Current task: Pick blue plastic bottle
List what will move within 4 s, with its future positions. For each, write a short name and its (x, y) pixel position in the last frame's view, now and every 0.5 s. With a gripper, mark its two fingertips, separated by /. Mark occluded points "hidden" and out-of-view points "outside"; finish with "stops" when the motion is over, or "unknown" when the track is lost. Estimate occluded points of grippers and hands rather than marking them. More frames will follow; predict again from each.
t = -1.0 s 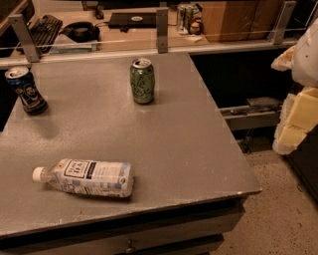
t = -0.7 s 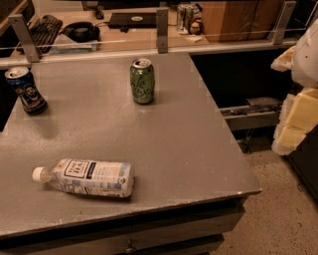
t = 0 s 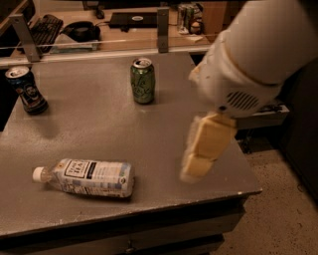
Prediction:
plastic tea bottle with blue label: (87, 178) (87, 178) (87, 178) (87, 178) (87, 178) (87, 178) (80, 171) (84, 162) (95, 142)
robot gripper: (188, 179)/(191, 77) (165, 192)/(168, 83) (147, 199)/(151, 92) (131, 203)/(137, 103) (114, 207)/(121, 119) (97, 210)/(106, 135) (91, 202)/(99, 152) (95, 184)/(101, 149) (106, 162)/(111, 129)

